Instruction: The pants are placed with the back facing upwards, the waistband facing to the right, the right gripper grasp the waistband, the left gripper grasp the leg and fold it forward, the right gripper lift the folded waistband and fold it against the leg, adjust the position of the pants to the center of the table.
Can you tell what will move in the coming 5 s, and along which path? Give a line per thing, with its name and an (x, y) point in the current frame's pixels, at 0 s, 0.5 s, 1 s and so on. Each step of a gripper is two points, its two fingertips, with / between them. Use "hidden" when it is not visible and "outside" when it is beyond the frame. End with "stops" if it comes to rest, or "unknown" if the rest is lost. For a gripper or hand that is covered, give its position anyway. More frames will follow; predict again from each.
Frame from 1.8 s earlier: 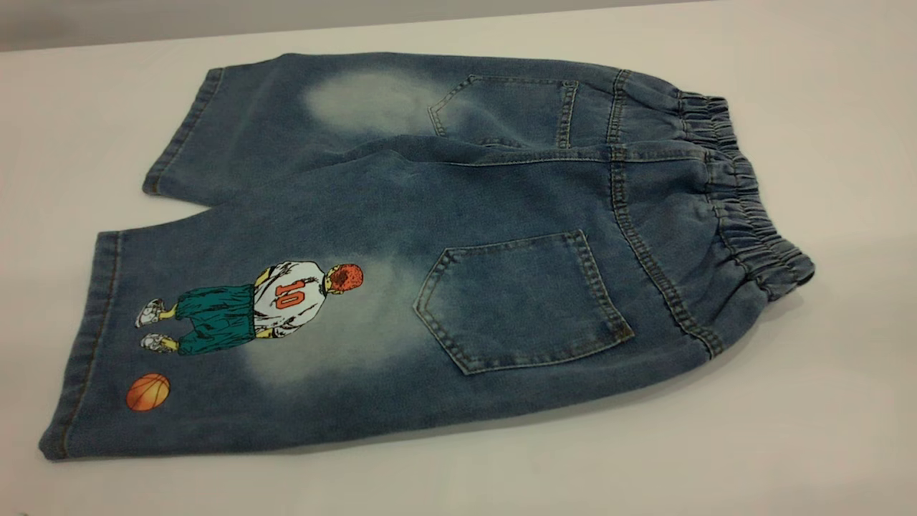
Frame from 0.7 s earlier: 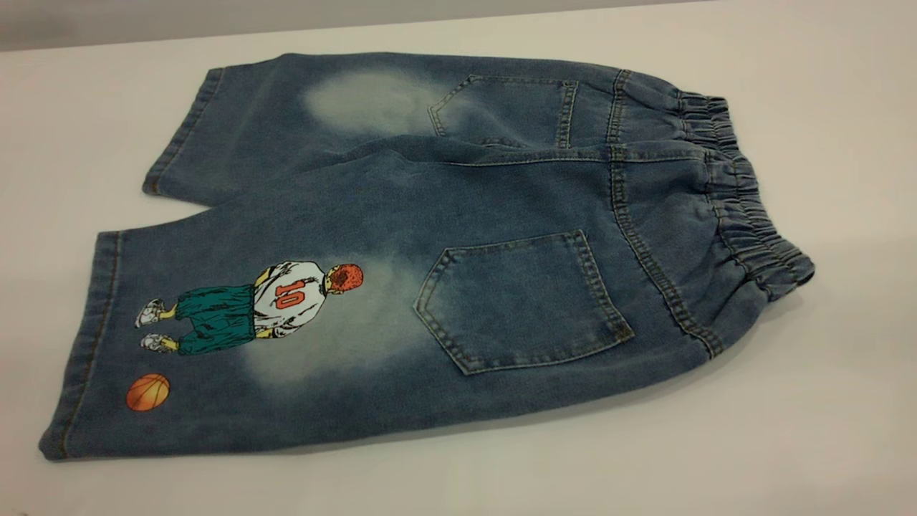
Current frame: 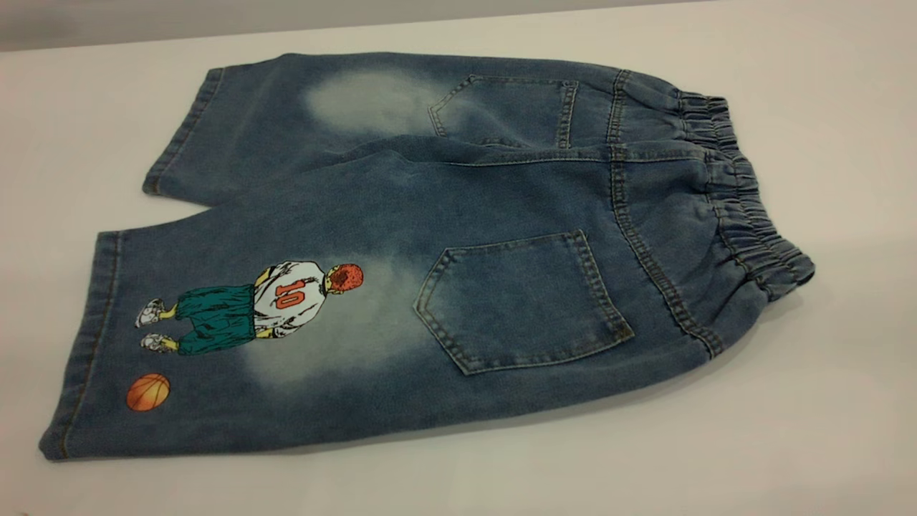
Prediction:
robot's right gripper: outside outside outside outside outside (819, 78)/(850, 129) (810, 202)/(848, 244) (794, 227)/(830, 268) (788, 241)/(825, 286) (771, 234)/(801, 282) (776, 236)/(793, 263)

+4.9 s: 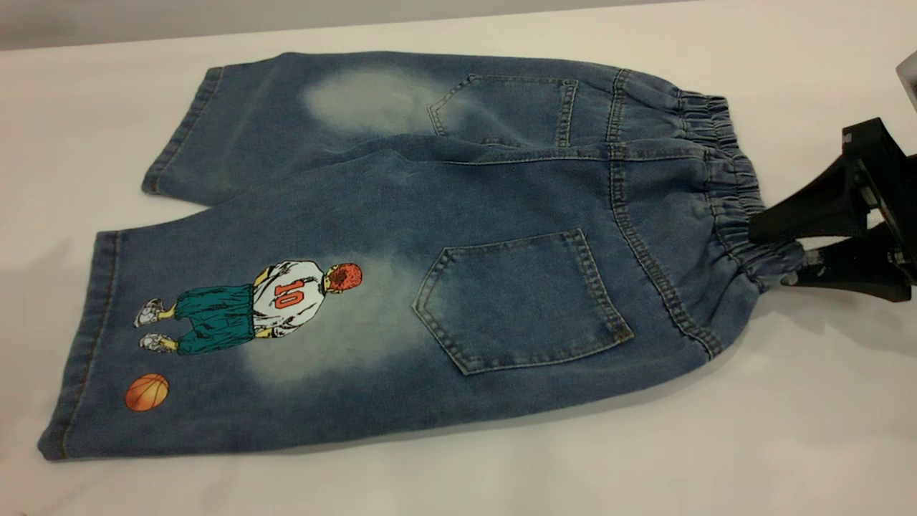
robot's left gripper: outside outside outside (68, 158)/(128, 146) (70, 315)/(130, 313) (45, 390)/(105, 395) (52, 443)/(113, 446) (80, 453)/(140, 453) (96, 450)/(156, 448) (108, 445)/(150, 444) (123, 448)/(133, 448)
robot's right gripper: (775, 233)/(795, 266) (784, 247)/(785, 250) (783, 220)/(785, 223) (803, 207)/(805, 209) (818, 184)/(820, 186) stops

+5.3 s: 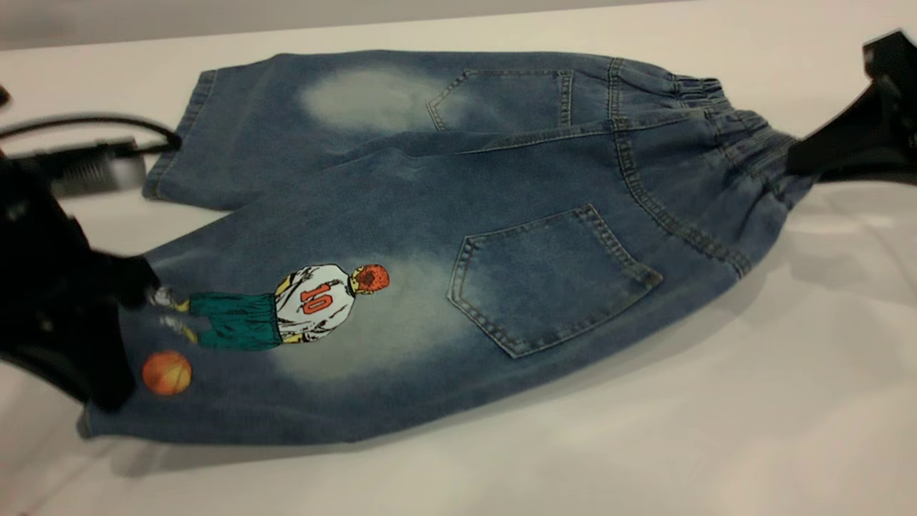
blue denim shorts: (428, 238) (434, 170) (437, 112) (432, 90) (432, 81) (435, 81) (436, 80) (436, 80) (425, 84) (420, 90) (420, 97)
robot's left gripper: (112, 416)/(121, 416) (101, 234)/(111, 234) (124, 80)/(133, 80) (152, 61)/(161, 61) outside/(192, 1) outside outside (213, 36)/(220, 37) (209, 36)/(216, 38) (194, 22)/(225, 29) outside
robot's right gripper: (816, 174)/(818, 176) (839, 48)/(841, 50) outside outside outside outside outside outside outside outside/(778, 1) (724, 7)/(759, 42)

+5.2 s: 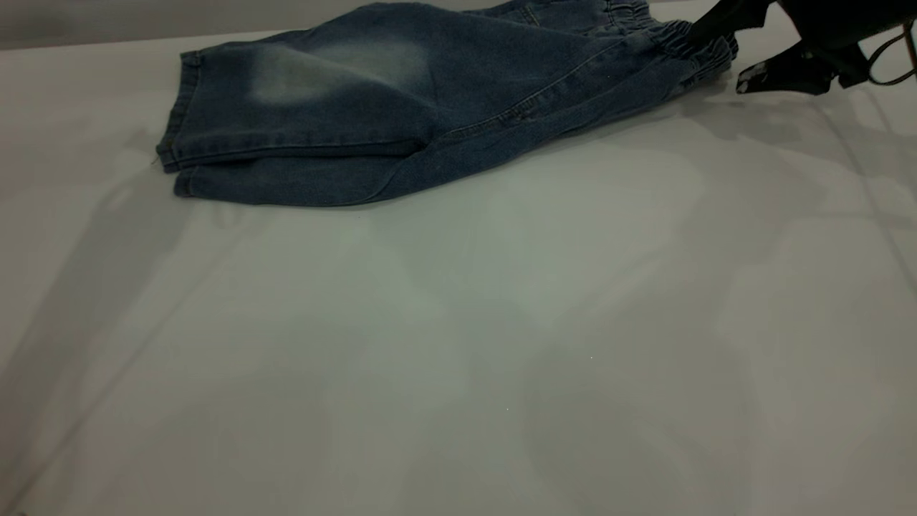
blue denim shorts: (420, 100) (420, 100) (416, 99) (409, 99) (405, 98) (400, 95) (390, 93) (374, 95) stops
robot's left gripper: outside outside outside outside outside (426, 86)/(459, 104) (428, 99)/(461, 118) (427, 99)/(460, 118) (416, 46)/(449, 63) (332, 12)/(370, 32) (297, 23)/(337, 39)
robot's right gripper: (724, 40)/(757, 76) (706, 47)/(732, 85) (687, 30)/(712, 65) (686, 49)/(690, 54) (682, 54)/(686, 59) (688, 12)/(692, 17) outside outside stops

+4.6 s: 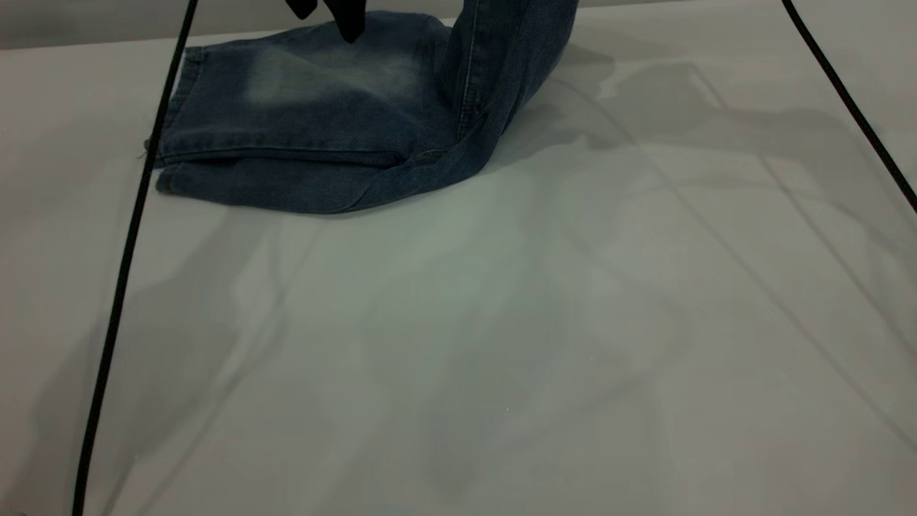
blue denim shorts: (370, 97) (369, 98) (353, 100) (336, 103) (322, 105) (321, 106) (316, 110) (311, 114) (304, 119) stops
robot's left gripper: (322, 12)/(361, 31) (296, 36)/(335, 52) (290, 82)/(327, 98) (289, 84)/(326, 100) (289, 85)/(326, 101) (275, 34)/(313, 53) outside outside outside outside outside
robot's right gripper: outside outside outside outside outside outside outside outside (289, 17)/(297, 22) (242, 43)/(285, 70) (305, 7)/(354, 41)

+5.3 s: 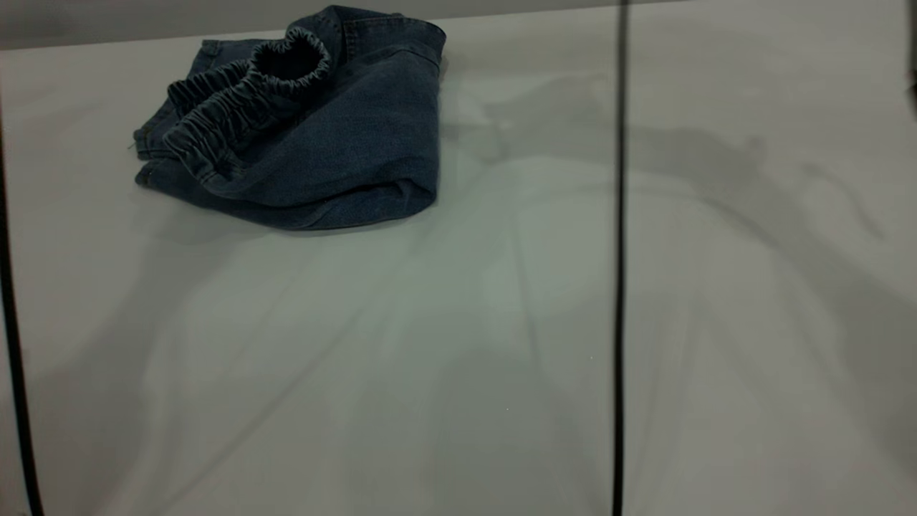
blue denim shorts: (305, 126) (305, 126) (305, 126) (305, 126) (304, 126) (303, 126) (297, 125) (296, 125) (301, 127) (352, 140) (437, 171)
robot's left gripper: outside outside outside (359, 37)/(401, 56) (353, 55)/(395, 74) (331, 82)/(370, 103) (211, 68)/(253, 86) (249, 78)/(289, 90) (262, 134)/(301, 145) (316, 149)/(354, 161) (411, 182)/(456, 195)

